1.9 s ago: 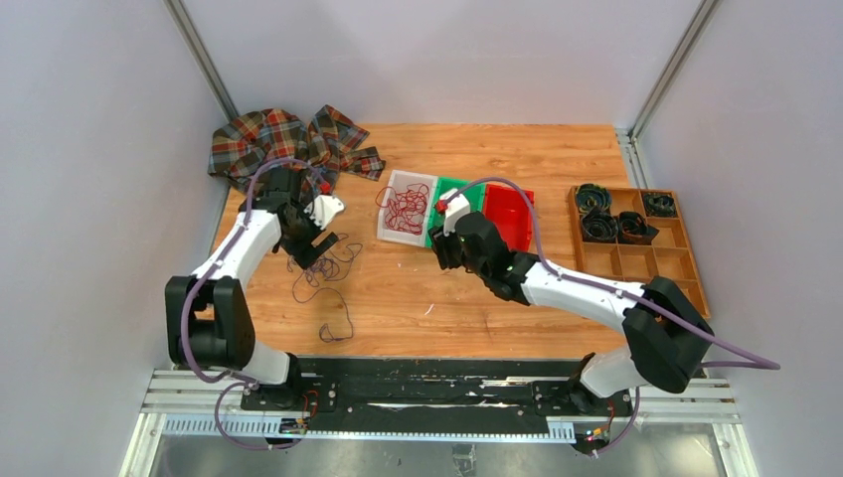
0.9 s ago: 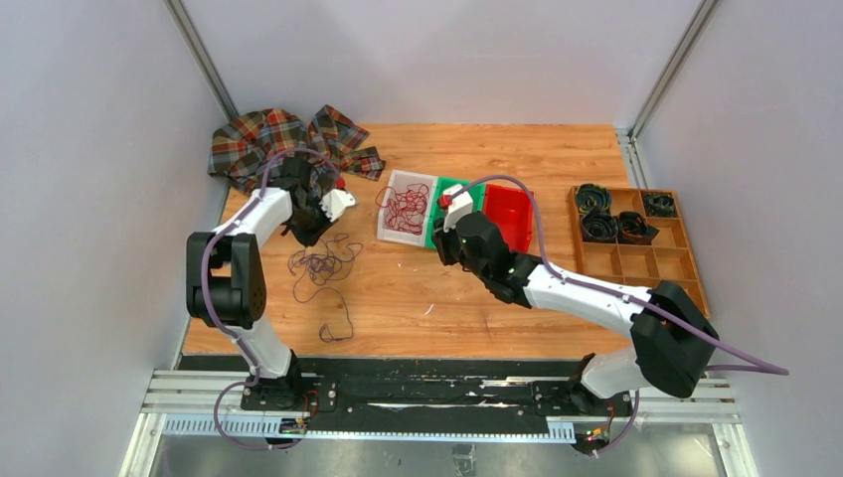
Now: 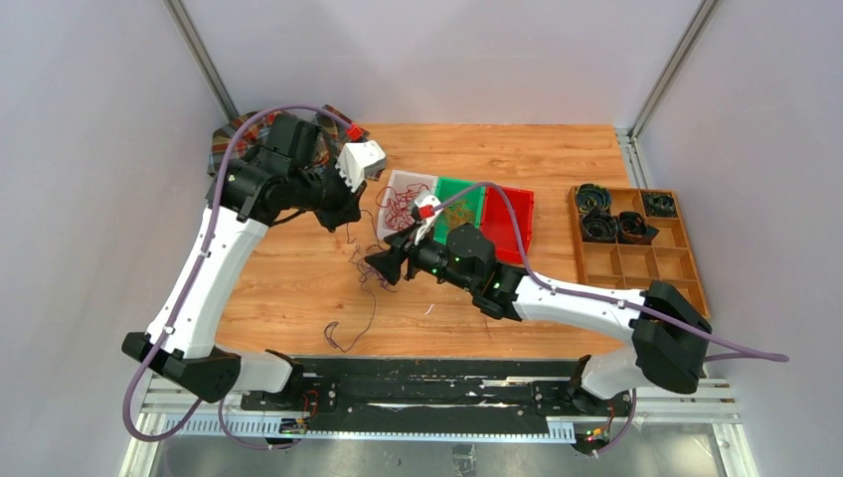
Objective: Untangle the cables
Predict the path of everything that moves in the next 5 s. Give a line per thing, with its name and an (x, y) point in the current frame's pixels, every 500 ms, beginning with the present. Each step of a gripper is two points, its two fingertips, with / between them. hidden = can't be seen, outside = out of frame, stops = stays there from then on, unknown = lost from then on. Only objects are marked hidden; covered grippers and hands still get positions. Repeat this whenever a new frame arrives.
purple cable: (358, 287) (358, 287) (357, 289) (358, 292) (375, 290) (372, 292) (370, 294) (363, 294) (360, 295) (360, 283) (360, 270)
purple cable: (369, 264) (371, 266) (368, 274) (369, 277) (384, 275) (382, 279) (381, 283) (373, 289) (372, 295) (371, 290) (371, 285)
purple cable: (370, 269) (371, 271) (369, 279) (370, 282) (381, 279) (378, 282) (377, 286) (367, 291) (364, 295) (366, 291) (369, 287)
robot's left gripper: (361, 217)/(361, 217) (352, 217)/(352, 217) (337, 218)/(337, 218) (316, 232)/(317, 234) (309, 236)/(329, 272) (335, 241)/(358, 274) (346, 242)/(368, 266) (345, 238)/(354, 248) (348, 247)/(351, 251) (348, 233)/(348, 233) (352, 239)/(352, 239)
robot's right gripper: (366, 257)/(383, 239) (369, 265)/(384, 251) (372, 267)/(385, 256) (376, 253)/(377, 253) (378, 235)/(378, 235) (372, 238)/(372, 237) (368, 245)/(368, 245) (367, 252)/(368, 252) (361, 257)/(361, 256) (354, 263)/(367, 252) (356, 243)/(368, 234)

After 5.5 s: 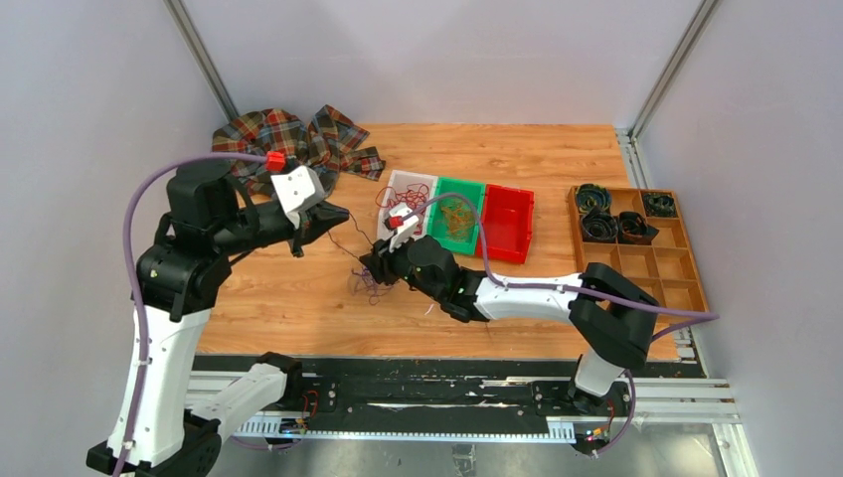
purple cable: (361, 258) (355, 231) (333, 179) (278, 110) (241, 128) (325, 182) (354, 187) (380, 190) (425, 172) (476, 155) (519, 140)
purple cable: (370, 281) (394, 287) stops
purple cable: (371, 283) (401, 293) (408, 295) stops
robot's left gripper: (350, 214)/(350, 214) (332, 164)/(332, 164) (285, 77)/(285, 77) outside outside (284, 84)/(284, 84) (318, 122)/(318, 122) (347, 123)/(347, 123) (417, 77)/(417, 77) (505, 87)/(505, 87) (519, 68)/(519, 68)
robot's right gripper: (361, 257)/(370, 250) (390, 272)/(398, 268) (394, 281)/(402, 278) (395, 284)/(405, 280) (395, 284)/(411, 278) (370, 249)/(391, 225) (348, 233)/(355, 222) (377, 230)/(390, 216) (444, 199)/(465, 194) (513, 200)/(535, 205) (531, 203)/(552, 211)

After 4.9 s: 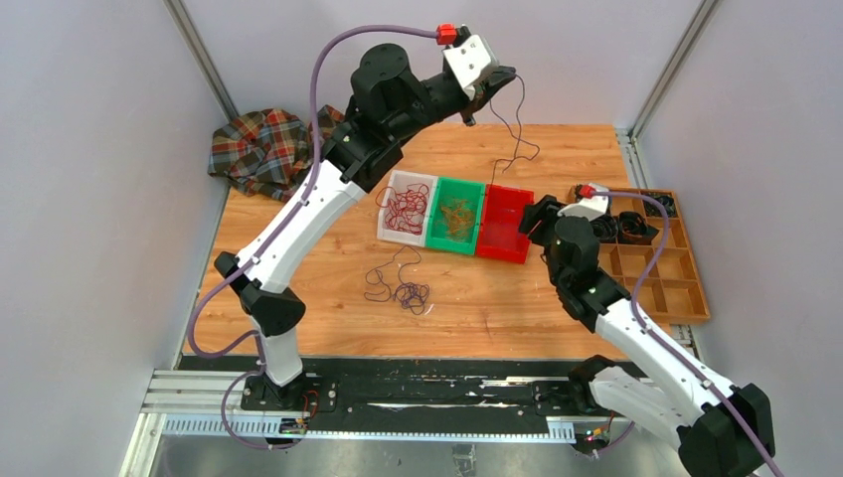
purple cable: (515, 141) (521, 147) (517, 174) (512, 207) (509, 226) (506, 230) stops
robot's left gripper: (516, 74)/(516, 74) (530, 80)/(530, 80) (528, 94)/(528, 94) (522, 140)/(522, 140) (525, 180)/(525, 180) (508, 182)/(508, 182) (511, 198)/(511, 198) (511, 207)/(511, 225) (502, 198)/(501, 233) (458, 166)/(465, 204) (380, 233)/(390, 267)
robot's right gripper: (528, 205)/(549, 211) (536, 206)/(555, 214) (539, 212)/(557, 221) (559, 215)/(576, 227) (568, 217)/(582, 229) (564, 219)/(576, 229) (566, 224)/(577, 234) (570, 225)/(579, 234) (556, 219)/(570, 230) (515, 218)/(520, 221) (505, 226)/(508, 228)

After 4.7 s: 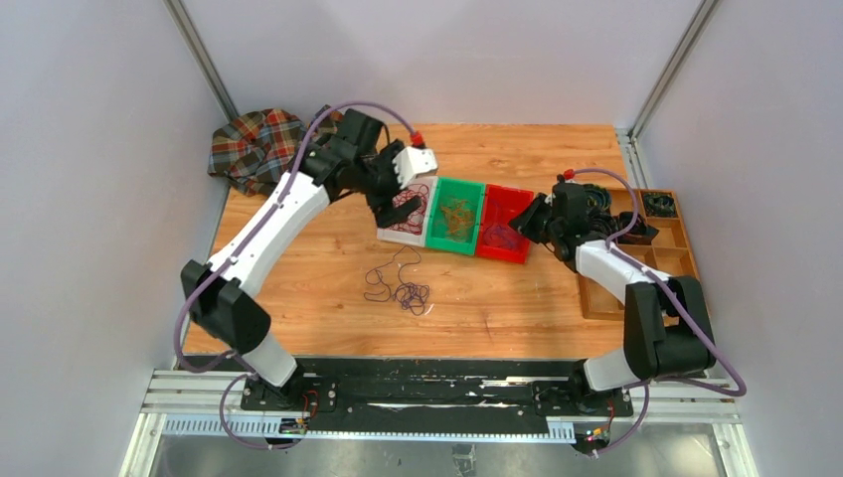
purple cable: (398, 286) (398, 286) (398, 286) (395, 276) (391, 264) (384, 266) (374, 271) (375, 266) (373, 258) (368, 242) (374, 220)
robot's left gripper: (398, 184)/(409, 221) (382, 235)/(394, 262) (383, 250)/(394, 269) (395, 247)/(395, 247) (388, 229)/(388, 229) (382, 231)/(382, 231) (375, 248)/(375, 248) (378, 228)/(378, 228) (379, 216)/(379, 216) (372, 196)/(372, 196) (370, 145)/(370, 145)
robot's right gripper: (509, 223)/(512, 224) (509, 200)/(521, 204) (508, 200)/(523, 202) (509, 205)/(528, 208) (518, 204)/(540, 207) (519, 219)/(529, 220) (498, 215)/(519, 217) (431, 230)/(455, 212) (383, 248)/(394, 230) (387, 256)/(390, 253) (397, 282)/(402, 278)

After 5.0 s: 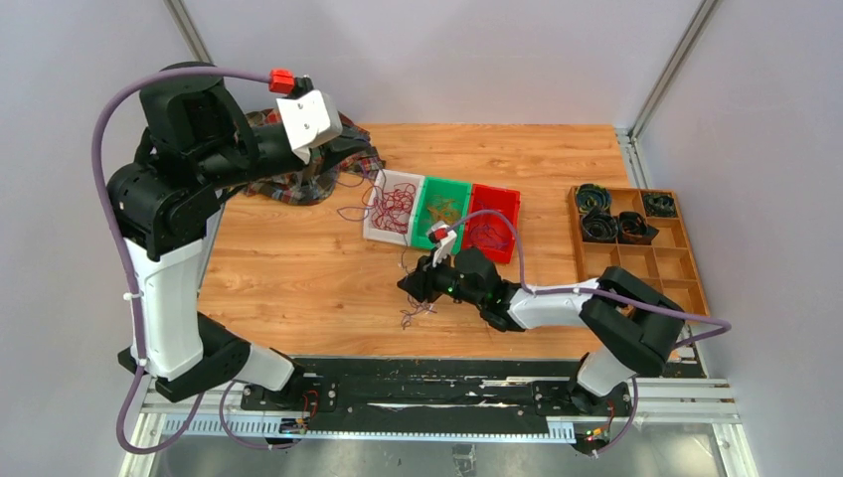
purple cable: (374, 219) (345, 153) (316, 87) (380, 137) (440, 210) (482, 218) (498, 196) (494, 211) (490, 227) stops
purple cable: (416, 307) (404, 303) (392, 299) stops
robot's left gripper: (370, 143)/(370, 143) (348, 75)/(348, 75) outside (359, 58)/(359, 58) (436, 166)/(436, 166) (489, 157)/(489, 157) (512, 158)/(512, 158) (509, 181)/(509, 181) (495, 200)/(495, 200) (492, 209)/(493, 210) (487, 201)/(499, 233)
robot's right gripper: (398, 283)/(403, 279) (396, 295)/(404, 289) (394, 299)/(403, 293) (399, 279)/(419, 264) (445, 242)/(470, 235) (511, 254)/(536, 255) (525, 261)/(548, 265) (527, 262)/(550, 267) (531, 256)/(554, 261) (544, 247)/(566, 255) (552, 238)/(573, 246)

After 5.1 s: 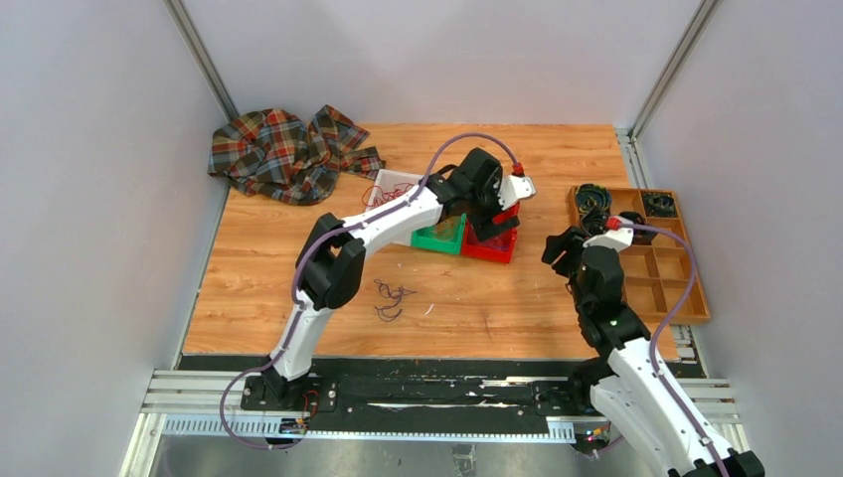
purple cable: (391, 299) (391, 299) (391, 299) (390, 300) (406, 278) (445, 256) (485, 233) stops
robot's left gripper: (486, 201)/(498, 234) (421, 169)/(432, 208) (333, 205)/(356, 234) (320, 212)/(346, 240) (320, 218)/(345, 247) (316, 217)/(342, 247) (314, 215)/(341, 244) (303, 211)/(332, 235) (302, 245)/(334, 256) (304, 237)/(338, 247) (304, 229)/(338, 237)
robot's right gripper: (551, 237)/(573, 245) (515, 230)/(540, 233) (393, 280)/(415, 263) (390, 295)/(394, 292) (383, 260)/(384, 259) (449, 211)/(450, 211) (489, 211)/(491, 211) (484, 204)/(514, 203) (550, 226)/(588, 235) (598, 252)/(633, 272) (590, 246)/(625, 262)

